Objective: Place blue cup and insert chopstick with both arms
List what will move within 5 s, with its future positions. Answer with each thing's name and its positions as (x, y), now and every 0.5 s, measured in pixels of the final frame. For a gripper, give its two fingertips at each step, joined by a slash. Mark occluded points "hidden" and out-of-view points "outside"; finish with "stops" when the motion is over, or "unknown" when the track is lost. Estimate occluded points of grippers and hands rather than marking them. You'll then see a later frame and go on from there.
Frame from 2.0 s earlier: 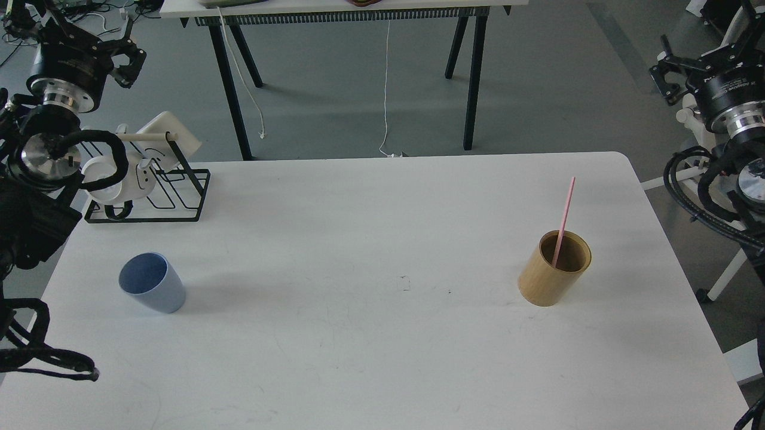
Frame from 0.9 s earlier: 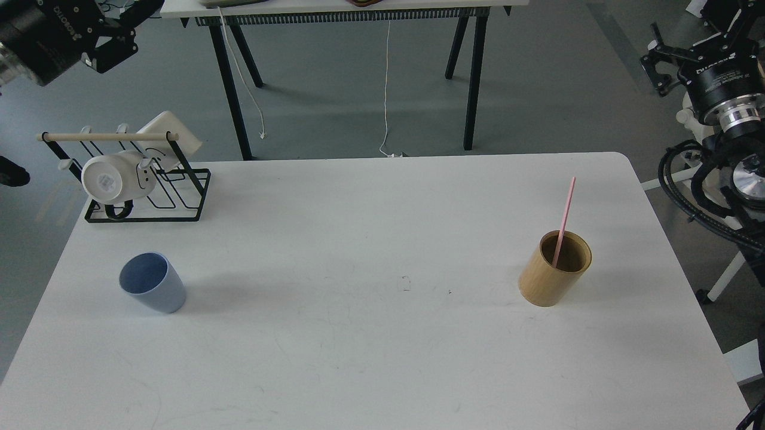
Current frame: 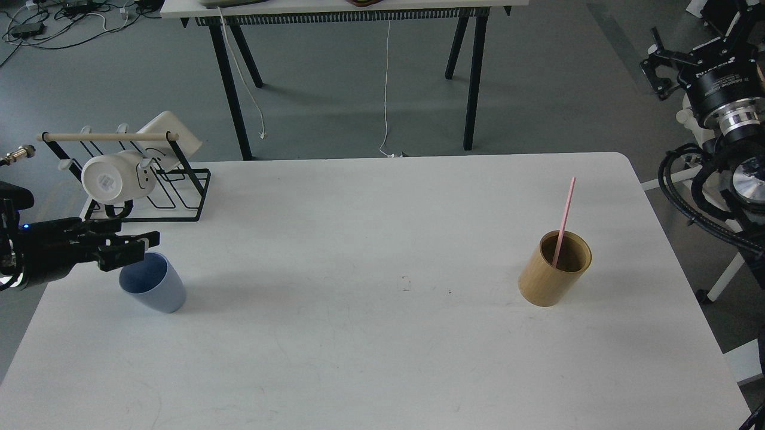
blue cup: (153, 283) (153, 283) (162, 279) (235, 247) (332, 233) (400, 275) (427, 296) stops
robot's left gripper: (153, 235)/(117, 223) (133, 259)/(107, 247) (132, 267)/(128, 265) (167, 236)/(166, 236) (315, 200)/(314, 199) (422, 249)/(421, 247) (418, 275)/(414, 267) (423, 256)/(401, 222) (377, 5)/(360, 42) outside outside/(191, 16)
robot's right gripper: outside/(660, 27) outside/(663, 29) outside/(664, 31) outside/(665, 24) outside outside outside outside outside outside/(669, 29) (566, 112)/(602, 121)

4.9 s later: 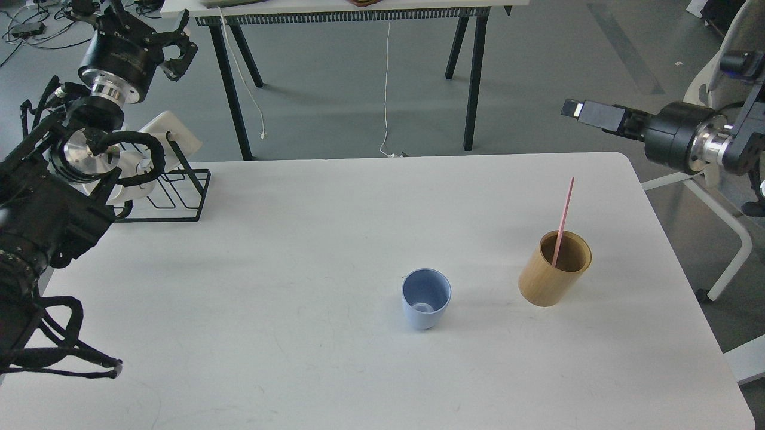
pink chopstick: (562, 232) (562, 232) (562, 232) (564, 226) (588, 112) (490, 150) (422, 217) (416, 251) (416, 261) stops
robot's left gripper: outside/(191, 16) outside/(191, 14) outside/(189, 14) outside/(187, 14) outside/(186, 13) outside/(182, 12) outside/(182, 15) outside/(183, 9) outside/(180, 8) outside/(168, 7) outside/(173, 12)
robot's right gripper: (571, 95)/(606, 107) (554, 183)/(578, 181) (550, 201)/(558, 200) (559, 203)/(561, 203) (607, 92)/(608, 92) (480, 103)/(481, 103) (414, 193)/(415, 192) (405, 211)/(410, 208) (412, 223)/(422, 218) (436, 63)/(469, 74) outside

